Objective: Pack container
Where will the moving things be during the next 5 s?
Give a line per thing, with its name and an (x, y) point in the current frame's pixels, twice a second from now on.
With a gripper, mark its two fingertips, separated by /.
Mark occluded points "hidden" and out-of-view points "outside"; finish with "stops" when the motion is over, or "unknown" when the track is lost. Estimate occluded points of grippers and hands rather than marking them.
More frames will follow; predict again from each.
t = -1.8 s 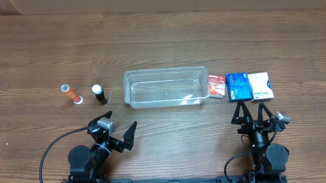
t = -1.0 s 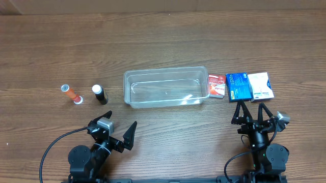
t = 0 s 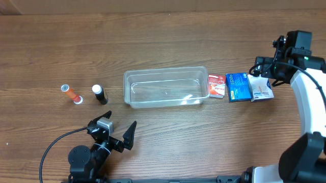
white box: (260, 86) (259, 86) (226, 84) (190, 82) (191, 84) (191, 85) (191, 85) hidden hidden (191, 85) (189, 85)
blue box: (238, 86) (237, 85) (237, 85) (237, 85) hidden (237, 85) (241, 87) (200, 84) (172, 84) (171, 87) (169, 87)
robot's right gripper: (257, 70)/(284, 72) (249, 88)/(270, 87) (239, 66)/(255, 68) (185, 82)/(199, 82) (187, 79)/(207, 78) (237, 70)/(261, 78) (230, 88)/(247, 91) (179, 80)/(199, 77) (164, 85)/(182, 85) (175, 71)/(201, 71) (212, 82)/(234, 85)

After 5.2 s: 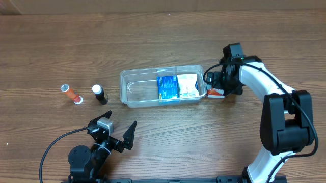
red medicine box: (216, 86) (228, 70) (151, 84) (147, 90) stops
robot's left gripper: (111, 114)/(135, 123) (111, 114)/(135, 123) (111, 114)/(135, 123) (111, 114)/(135, 123) (111, 114)/(135, 123) (111, 114)/(135, 123) (110, 113)/(134, 121) (67, 91)/(99, 87) (85, 98)/(108, 92) (95, 97)/(102, 95) (118, 73)/(126, 73)
robot's right gripper: (209, 89)/(229, 91) (217, 72)/(235, 74) (145, 88)/(162, 86) (141, 91)/(161, 90) (240, 47)/(265, 62) stops

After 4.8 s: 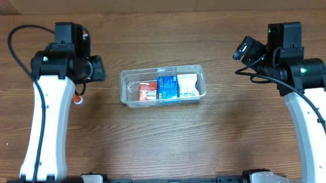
orange tube: (72, 94) (72, 94) (72, 94) (72, 94) (72, 94) (82, 87) (130, 89) (130, 92) stops
robot's left gripper: (92, 74)/(100, 72) (128, 81)/(134, 81) (124, 84)/(137, 84) (52, 102)/(73, 91) (60, 97)/(75, 88) (69, 93)/(74, 90) (124, 88)/(130, 89) (126, 89)/(134, 90) (71, 90)/(107, 85) (51, 110)/(89, 101) (51, 110)/(89, 101)

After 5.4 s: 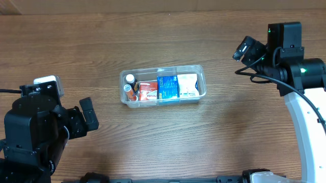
robot's left gripper: (51, 110)/(89, 101) (51, 110)/(89, 101) (51, 110)/(89, 101) (51, 110)/(89, 101) (51, 110)/(89, 101) (51, 110)/(89, 101) (49, 113)/(88, 104) (46, 101)/(83, 91) (66, 109)/(94, 100) (84, 119)/(107, 111) (84, 119)/(107, 111)
robot's right gripper: (239, 49)/(265, 63) (239, 49)/(265, 63) (247, 54)/(279, 60) (247, 99)/(276, 102) (231, 115)/(255, 117) stops

